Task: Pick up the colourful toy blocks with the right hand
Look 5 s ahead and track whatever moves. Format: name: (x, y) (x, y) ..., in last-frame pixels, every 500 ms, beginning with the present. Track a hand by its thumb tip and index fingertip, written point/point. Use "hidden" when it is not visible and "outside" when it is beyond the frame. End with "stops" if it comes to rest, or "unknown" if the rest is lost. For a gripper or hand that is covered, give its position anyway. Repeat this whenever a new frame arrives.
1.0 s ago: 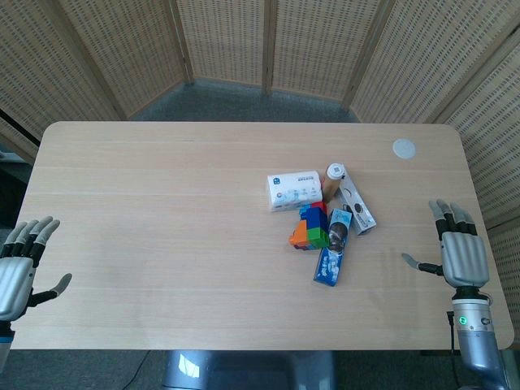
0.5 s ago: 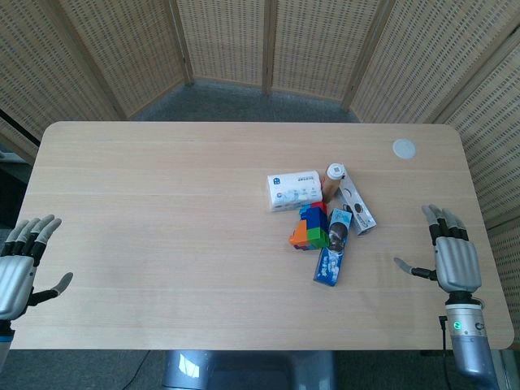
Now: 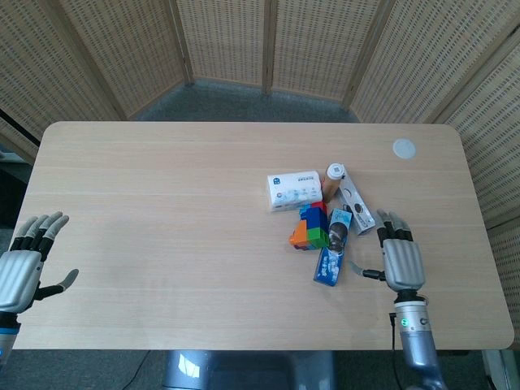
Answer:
colourful toy blocks: (310, 227) (310, 227) (310, 227) (310, 227) (310, 227) (309, 227) (309, 227) (312, 225) (319, 213) (329, 186) (337, 169)
left robot hand: (77, 271)/(67, 217) (74, 270)/(64, 216) (72, 270)/(61, 216) (71, 269)/(61, 216) (68, 270)/(56, 217) (65, 270)/(52, 217) (65, 270)/(52, 216) (65, 269)/(53, 216) (65, 270)/(52, 216) (60, 273)/(46, 220) (54, 277)/(37, 223)
right robot hand: (350, 262)/(373, 211) (327, 267)/(344, 215) (311, 271)/(321, 219) (304, 269)/(310, 218) (297, 262)/(301, 212) (295, 255)/(296, 206) (305, 249)/(299, 203) (317, 245)/(304, 200) (323, 235)/(311, 186) (329, 214)/(325, 156) (333, 200)/(337, 136)

